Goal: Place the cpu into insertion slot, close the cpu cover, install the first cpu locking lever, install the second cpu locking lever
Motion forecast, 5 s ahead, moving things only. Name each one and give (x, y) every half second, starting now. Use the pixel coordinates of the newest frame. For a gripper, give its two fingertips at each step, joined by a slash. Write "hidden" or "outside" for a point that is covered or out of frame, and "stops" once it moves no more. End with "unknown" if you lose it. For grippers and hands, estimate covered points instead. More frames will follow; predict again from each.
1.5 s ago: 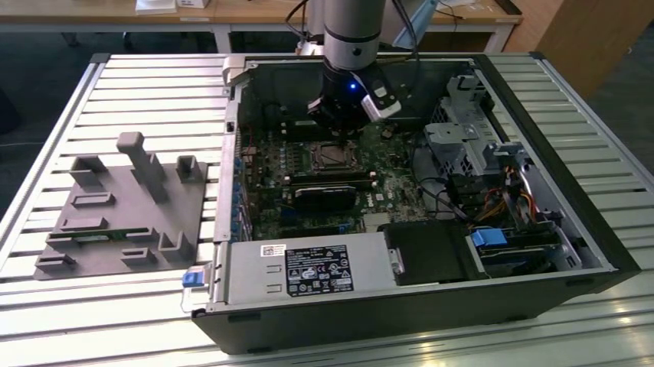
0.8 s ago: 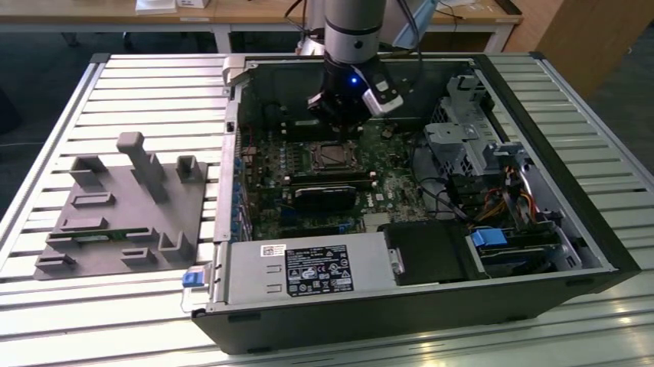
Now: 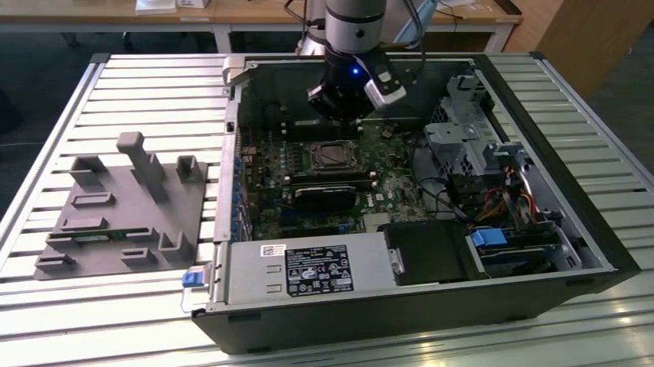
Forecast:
gripper: (343, 139)/(342, 139) (343, 142)/(343, 143) (344, 147)/(343, 147) (344, 149)/(344, 149) (345, 152)/(344, 152) (346, 155)/(345, 155) (346, 158)/(345, 158) (347, 160)/(346, 160) (347, 162)/(346, 162) (347, 164)/(346, 164) (342, 166)/(341, 166)

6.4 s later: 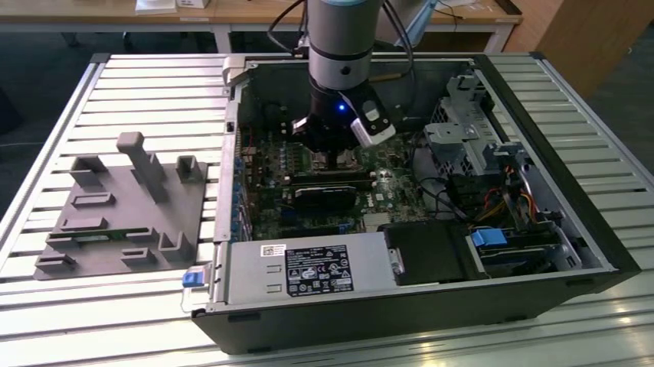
gripper: (331, 169)/(330, 169) (328, 171)/(327, 171) (325, 172)/(324, 172) (324, 173)/(323, 173) (323, 175)/(322, 175) (322, 176)/(321, 176) (320, 177)/(320, 178) stops

